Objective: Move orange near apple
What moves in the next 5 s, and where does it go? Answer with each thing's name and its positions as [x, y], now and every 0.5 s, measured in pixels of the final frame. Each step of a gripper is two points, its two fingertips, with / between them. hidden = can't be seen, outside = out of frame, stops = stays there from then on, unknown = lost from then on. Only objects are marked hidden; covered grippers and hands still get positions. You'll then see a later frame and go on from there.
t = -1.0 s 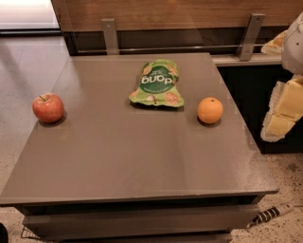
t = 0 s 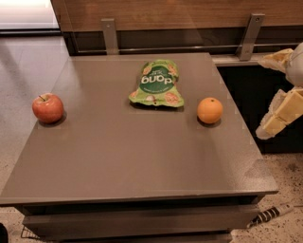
orange: [210, 111] [210, 111] [210, 111] [210, 111] [210, 111] [210, 111] [210, 111] [207, 112] [199, 116] stops
robot gripper: [259, 135]/[259, 62] [242, 129]/[245, 63] [226, 123]/[231, 64] [213, 120]/[222, 65] [209, 121]/[222, 66] [212, 126]/[225, 71] [209, 133]/[217, 79] [201, 138]/[206, 92] [193, 130]/[198, 105] stops

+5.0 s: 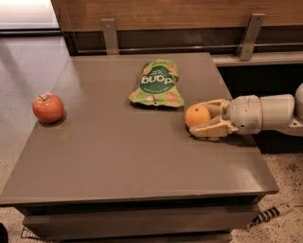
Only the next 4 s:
orange: [197, 117] [192, 109] [187, 102] [151, 107] [115, 115] [79, 124] [59, 130] [52, 131] [50, 131]
robot gripper: [191, 131]/[196, 106] [186, 123]/[192, 99] [180, 116]/[187, 91] [142, 122]/[152, 96] [105, 130]/[117, 104] [70, 139]/[83, 113] [51, 144]/[65, 118] [45, 144]/[58, 118] [42, 145]/[55, 119]

